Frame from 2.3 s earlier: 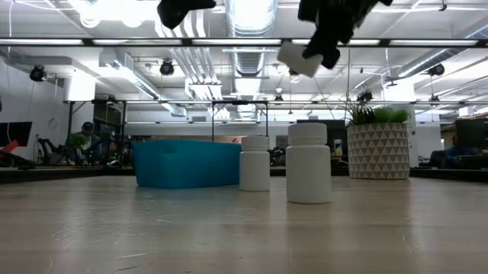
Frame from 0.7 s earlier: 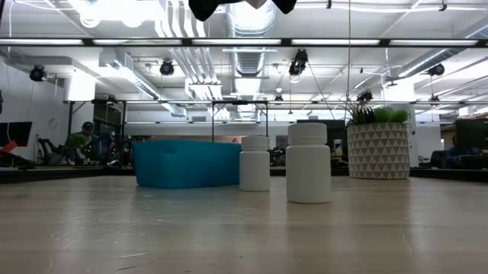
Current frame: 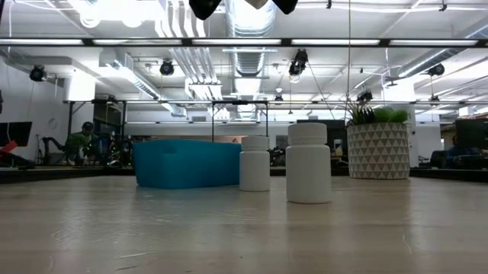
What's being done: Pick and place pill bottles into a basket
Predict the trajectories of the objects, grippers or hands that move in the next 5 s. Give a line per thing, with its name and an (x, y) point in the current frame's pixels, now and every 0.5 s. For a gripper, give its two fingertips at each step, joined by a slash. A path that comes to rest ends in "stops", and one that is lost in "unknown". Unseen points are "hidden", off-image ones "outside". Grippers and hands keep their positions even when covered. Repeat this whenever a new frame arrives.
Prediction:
white pill bottle: (257, 1) (251, 2) (203, 21) (192, 64) (192, 104) (198, 129) (203, 148) (206, 155) (207, 155) hidden hidden
robot's left gripper: outside outside (204, 18)/(201, 5) (193, 64)/(191, 55) (193, 103)/(191, 97) (203, 124)/(200, 120) (205, 143)/(202, 141) (208, 149)/(206, 147) (210, 149)/(207, 146) (210, 149)/(206, 145) (219, 123)/(217, 115)
robot's right gripper: outside outside outside/(264, 8) outside/(266, 13) outside/(265, 9) outside outside outside outside outside outside

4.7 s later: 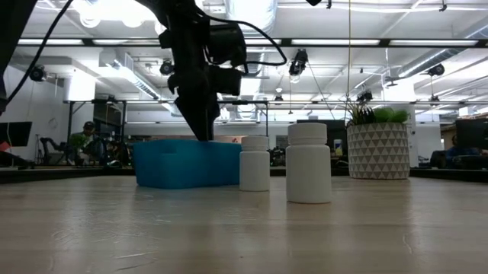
white pill bottle: (255, 164) (255, 164) (255, 164) (255, 164) (255, 164) (255, 164) (255, 164) (255, 164) (255, 164) (258, 162) (251, 138)
robot's left gripper: (211, 146)/(207, 141) (226, 97)/(225, 86) (238, 58)/(233, 41) (249, 66)/(244, 48) (254, 83)/(249, 69) (260, 109)/(256, 99) (265, 125)/(261, 116) (263, 140)/(260, 135) (262, 151)/(259, 146) (263, 150)/(261, 147) (258, 136)/(256, 133)

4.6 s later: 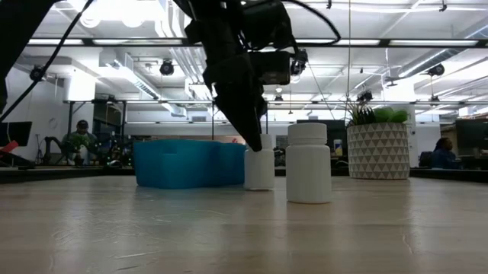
white pill bottle: (259, 162) (249, 132) (238, 101) (221, 76) (194, 78) (174, 109) (170, 131) (165, 147) hidden hidden hidden
robot's left gripper: (264, 148)/(263, 145) (255, 127)/(254, 124) (244, 86)/(243, 80) (227, 63)/(227, 57) (198, 67)/(198, 61) (178, 99)/(178, 95) (176, 117)/(176, 115) (168, 136)/(169, 135) (165, 147)/(166, 146) stops

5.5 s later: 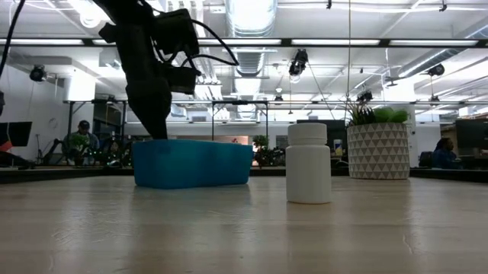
robot's left gripper: (168, 146)/(169, 145) (165, 147)/(166, 146) (185, 114)/(189, 107) (211, 37)/(218, 13) (238, 13)/outside (266, 22)/outside (287, 38)/(293, 6) (289, 50)/(295, 20) (306, 88)/(315, 65) (313, 109)/(322, 90) (315, 139)/(326, 128)

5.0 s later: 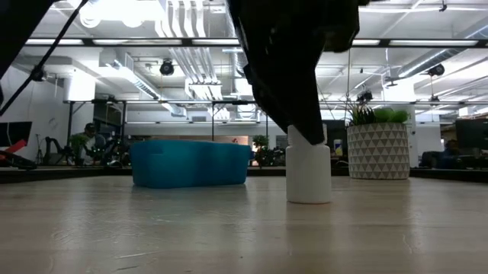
white pill bottle: (308, 164) (308, 164) (272, 124) (236, 83) (201, 43) (183, 53) (166, 63) (174, 82) (186, 97) (181, 116) (174, 133)
robot's left gripper: (315, 139)/(326, 128) (324, 138)/(334, 130) (303, 138)/(306, 133) (274, 65)/(275, 55) (220, 32)/(216, 22) (203, 19)/(198, 10) (184, 48)/(178, 41) (193, 73)/(188, 68) (199, 85)/(196, 80) (192, 105)/(189, 101) (185, 123)/(182, 121)

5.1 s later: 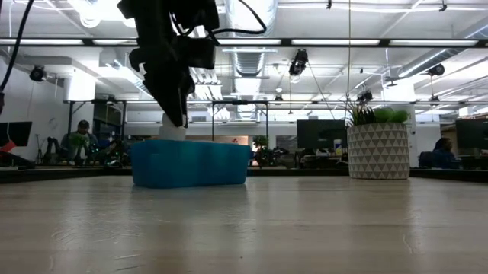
white pill bottle: (172, 137) (177, 141) (172, 155) (170, 162) stops
robot's left gripper: (186, 123)/(183, 121) (191, 126)/(188, 123) (183, 140)/(181, 139) (184, 147)/(182, 146) (185, 145)/(183, 143) (190, 118)/(188, 113) (195, 25)/(193, 7) outside outside outside outside

